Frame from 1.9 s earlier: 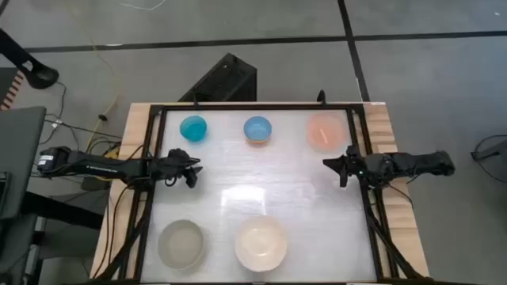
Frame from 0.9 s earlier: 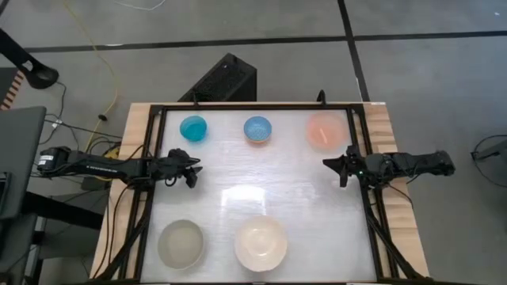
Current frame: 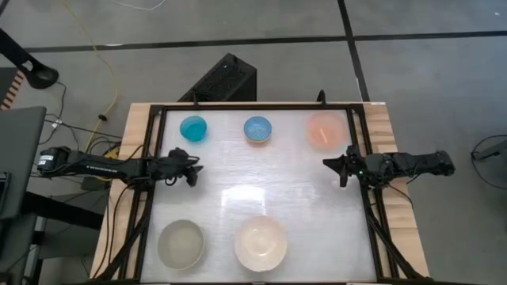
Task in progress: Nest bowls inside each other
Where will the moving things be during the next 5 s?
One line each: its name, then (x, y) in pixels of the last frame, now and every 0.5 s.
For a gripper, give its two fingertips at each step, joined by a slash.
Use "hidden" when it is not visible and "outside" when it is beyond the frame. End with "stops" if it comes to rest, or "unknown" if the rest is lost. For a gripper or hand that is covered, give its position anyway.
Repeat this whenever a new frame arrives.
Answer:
pink bowl: (326, 131) (326, 131) (326, 131) (326, 131) (326, 131) (326, 131) (326, 131) (326, 131) (326, 133) (325, 134) (306, 145)
robot's left gripper: (200, 162)/(204, 167) (200, 157)/(204, 158) (201, 155)/(205, 155) (202, 140)/(204, 142) (198, 140)/(195, 144) (206, 133)/(205, 141) (192, 121)/(193, 130) stops
robot's right gripper: (323, 162)/(323, 162) (324, 151)/(324, 151) (327, 146)/(327, 146) (327, 141)/(327, 141) (335, 130)/(335, 130) (332, 121)/(333, 119) (304, 126)/(309, 119) (311, 135)/(315, 129) (314, 140)/(318, 135) (311, 148)/(315, 143) (297, 153)/(297, 153)

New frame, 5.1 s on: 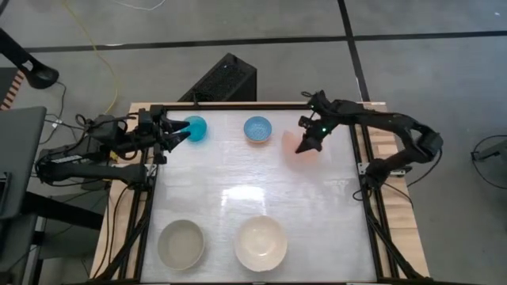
pink bowl: (302, 147) (277, 163) (264, 206) (259, 233) (255, 223) (255, 218) stops
cream bowl: (261, 244) (261, 244) (261, 243) (260, 238) (255, 226) (255, 219) stops
grey bowl: (181, 245) (181, 245) (181, 245) (181, 245) (181, 245) (181, 245) (181, 245) (181, 244) (181, 240) (192, 250) (216, 243)
robot's left gripper: (189, 123)/(190, 131) (189, 122)/(190, 130) (189, 122)/(190, 129) (196, 125)/(197, 132) (201, 140)/(203, 147) (199, 161)/(201, 168) (190, 191)/(190, 198) (196, 212)/(195, 220) (194, 222)/(193, 230) (199, 232)/(198, 232) (223, 223)/(223, 223)
robot's right gripper: (295, 153)/(295, 153) (279, 174)/(279, 174) (268, 229)/(268, 229) (265, 257)/(265, 257) (260, 249)/(259, 246) (258, 244)/(257, 233) (250, 213)/(252, 202) (263, 178)/(266, 166) (268, 176)/(270, 164) stops

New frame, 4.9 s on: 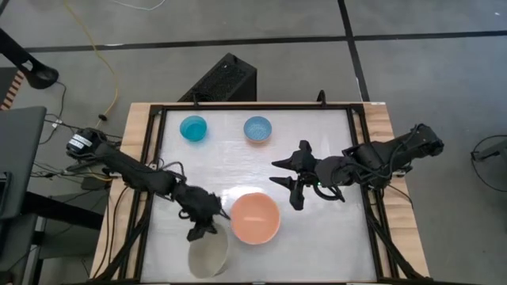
grey bowl: (209, 250) (246, 213) (255, 218) stops
robot's left gripper: (218, 232)/(218, 232) (240, 197)/(240, 197) (251, 204)/(251, 204) (247, 193)/(250, 199) (244, 173)/(248, 181) (231, 150)/(235, 159) (219, 145)/(224, 155) stops
robot's right gripper: (270, 178)/(273, 166) (270, 177)/(273, 166) (272, 175)/(275, 164) (273, 174)/(276, 163) (280, 169)/(284, 158) (268, 160)/(272, 151) (269, 142)/(272, 135) (259, 147)/(260, 140) (254, 143)/(255, 137) (253, 132)/(254, 126) (257, 131)/(259, 125)

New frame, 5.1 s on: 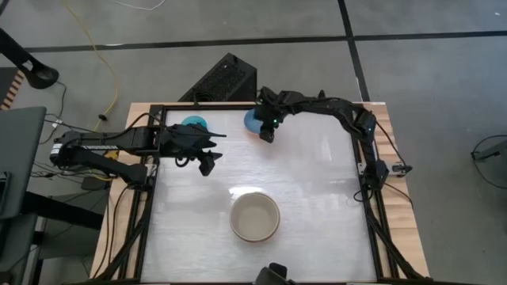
blue and orange patterned bowl: (257, 123) (261, 123) (255, 149) (255, 173) (255, 197) (254, 217) stops
teal bowl: (193, 128) (193, 128) (193, 128) (193, 128) (193, 128) (193, 128) (193, 128) (193, 128) (193, 128) (194, 129) (200, 138)
robot's left gripper: (217, 145)/(222, 154) (217, 145)/(222, 154) (217, 144)/(222, 153) (216, 143)/(222, 152) (215, 139)/(221, 148) (214, 139)/(220, 148) (205, 140)/(211, 149) (198, 152)/(204, 160) (191, 135)/(198, 142) (195, 135)/(201, 142) (203, 149)/(205, 151)
robot's right gripper: (259, 135)/(261, 130) (260, 140)/(260, 140) (253, 155)/(253, 155) (253, 180)/(253, 179) (255, 213)/(255, 213) (256, 236)/(256, 236) (248, 243)/(247, 236) (247, 243)/(246, 229) (246, 208)/(248, 193) (275, 168)/(279, 154) (285, 168)/(289, 155)

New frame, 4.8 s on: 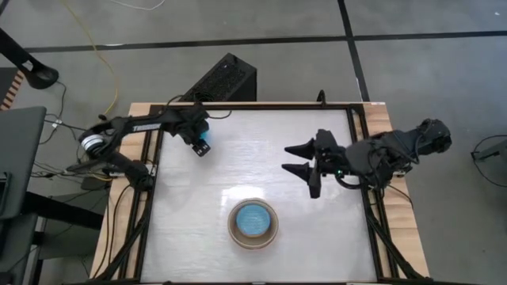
teal bowl: (195, 130) (209, 150) (223, 171) (238, 193) (251, 214) (253, 222) (254, 226) stops
robot's left gripper: (198, 141)/(203, 147) (219, 152)/(219, 152) (226, 175)/(226, 175) (242, 212)/(242, 212) (252, 226)/(252, 226) (250, 235)/(250, 235) (258, 233)/(257, 244) (262, 217)/(262, 232) (253, 176)/(255, 193) (225, 152)/(228, 168) (200, 140)/(205, 154)
robot's right gripper: (283, 166)/(287, 152) (287, 171)/(291, 157) (289, 167)/(295, 154) (290, 166)/(296, 153) (294, 174)/(300, 161) (304, 177)/(310, 164) (308, 184)/(313, 170) (302, 198)/(307, 184) (303, 207)/(309, 195) (327, 172)/(331, 164) (337, 161)/(339, 155)

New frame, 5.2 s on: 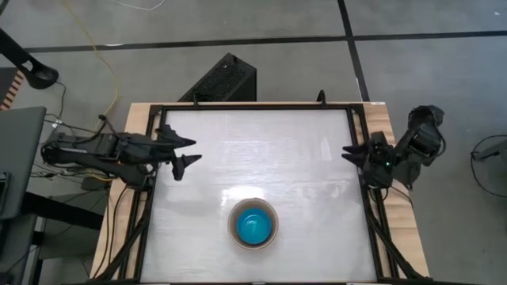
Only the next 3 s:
robot's left gripper: (197, 142)/(202, 155) (187, 141)/(193, 152) (189, 146)/(194, 155) (189, 150)/(194, 158) (189, 152)/(194, 160) stops
robot's right gripper: (339, 156)/(341, 151) (343, 148)/(344, 144) (339, 148)/(341, 144) (333, 156)/(335, 153) (329, 166)/(331, 163) (331, 189)/(331, 184) (336, 200)/(335, 195)

